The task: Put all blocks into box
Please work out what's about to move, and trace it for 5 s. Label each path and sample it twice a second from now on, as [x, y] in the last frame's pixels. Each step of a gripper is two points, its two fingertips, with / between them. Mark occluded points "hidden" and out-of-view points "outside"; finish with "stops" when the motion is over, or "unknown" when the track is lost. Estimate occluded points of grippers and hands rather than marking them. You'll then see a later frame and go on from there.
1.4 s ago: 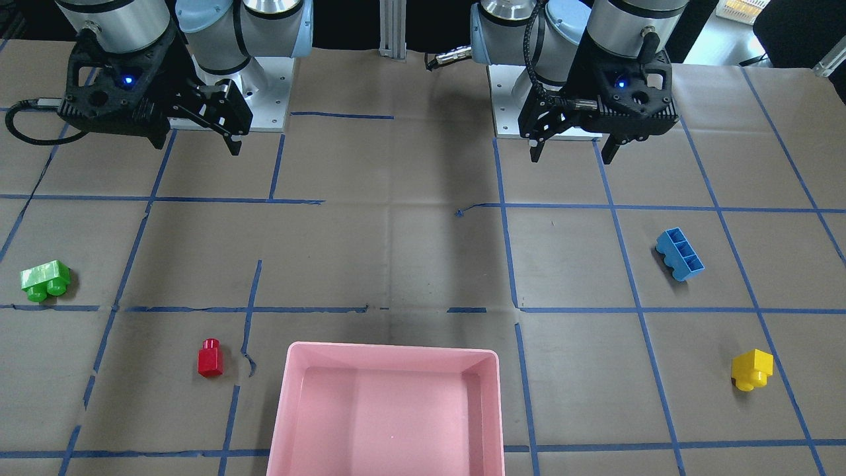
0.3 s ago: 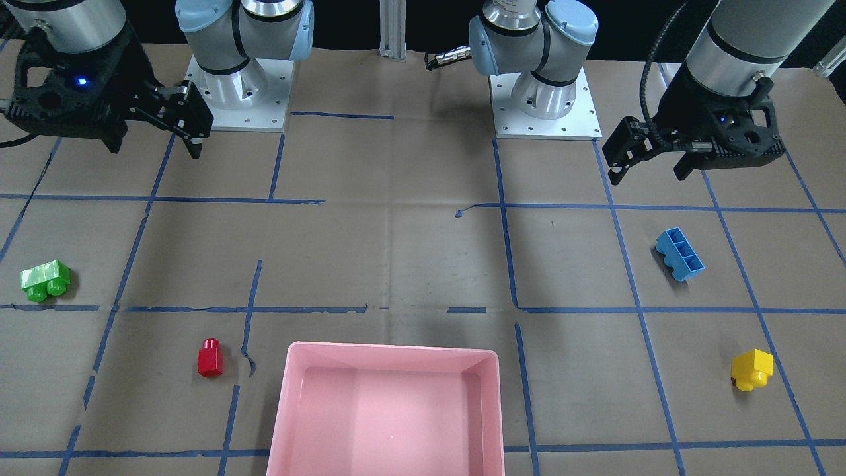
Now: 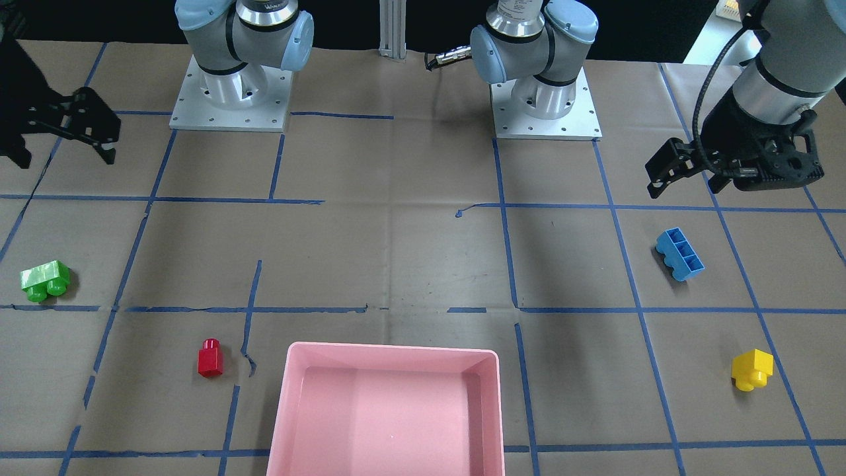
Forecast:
blue block: [679, 254] [679, 254] [679, 254] [679, 254] [681, 260] [691, 288] [645, 325] [542, 369] [477, 392] [463, 389] [448, 385]
green block: [46, 280] [46, 280] [46, 280] [46, 280] [46, 280] [46, 280] [36, 283] [16, 288] [16, 299] [44, 319] [74, 339]
robot's left gripper: [706, 190]/[651, 194] [715, 209]/[668, 214] [699, 229]/[657, 233] [696, 236]/[658, 241] [688, 245]/[658, 248] [696, 264]/[681, 265] [668, 312]/[648, 307] [577, 359]/[556, 348] [484, 386]/[466, 371] [482, 400]/[451, 371] [600, 398]/[541, 365]
robot's right gripper: [112, 159]/[34, 162] [27, 188]/outside outside [28, 283]/outside [57, 276]/[7, 298] [71, 269]/[25, 289] [72, 271]/[31, 288] [56, 277]/[19, 291] [6, 293]/outside [12, 311]/outside [110, 332]/[58, 340]

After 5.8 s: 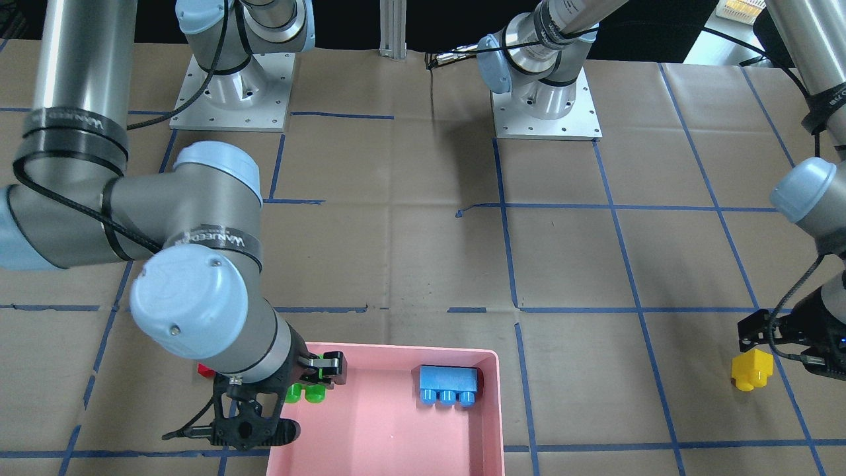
green block: [307, 386] [337, 403] [368, 419] stops
yellow block: [752, 369] [751, 370] [750, 370] [734, 375] [690, 381] [545, 390] [469, 405] [462, 426] [456, 447] [452, 460] [452, 460]
red block: [210, 357] [210, 357] [210, 357] [210, 357] [210, 357] [210, 357] [207, 359] [202, 363] [196, 368] [196, 373] [202, 379]
robot's left gripper: [797, 360]/[740, 348] [788, 370]/[737, 353] [763, 377]/[730, 365] [765, 376]/[745, 369] [711, 383]/[689, 379] [552, 393]/[528, 389] [465, 393]/[443, 386] [498, 377]/[438, 359] [553, 292]/[487, 280] [598, 210]/[529, 202] [593, 183]/[526, 175]
robot's right gripper: [327, 378]/[281, 378] [360, 399]/[318, 398] [370, 393]/[312, 389] [321, 371]/[257, 367] [235, 347]/[172, 351] [222, 353]/[165, 364] [232, 363]/[182, 374] [227, 354]/[184, 362] [217, 355]/[196, 360] [193, 369]/[170, 373] [196, 374]/[171, 376]

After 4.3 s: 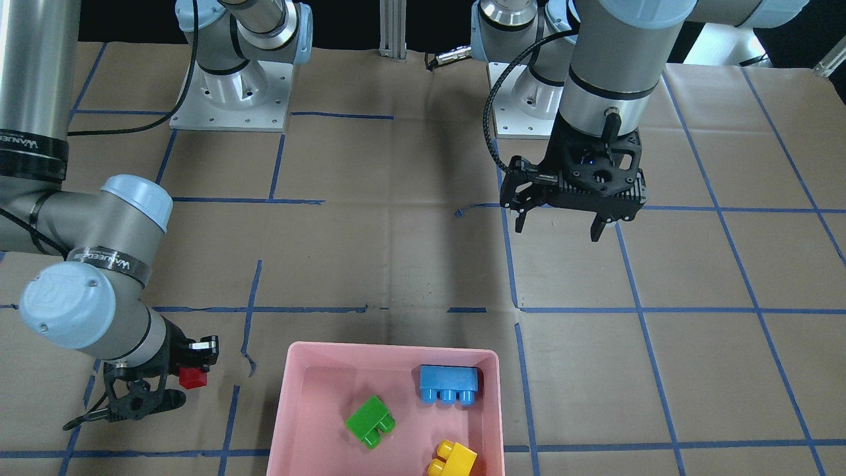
red block: [193, 370] [199, 377] [206, 383] [304, 396] [348, 402] [345, 402] [342, 401] [341, 394] stops
robot's left gripper: [587, 239]/[519, 231] [598, 187]/[531, 180] [589, 181]/[524, 172] [595, 176]/[529, 168] [595, 176]/[530, 167] [596, 176]/[530, 168] [596, 176]/[531, 168] [598, 176]/[533, 168] stops
robot's right gripper: [206, 363]/[185, 368] [180, 372]/[155, 376] [254, 379]/[230, 379] [347, 396]/[321, 394] [368, 400]/[311, 394] [348, 400]/[289, 400] [353, 395]/[293, 406] [355, 395]/[296, 411] [341, 381]/[278, 391] [288, 317]/[217, 323] [251, 223]/[181, 224]

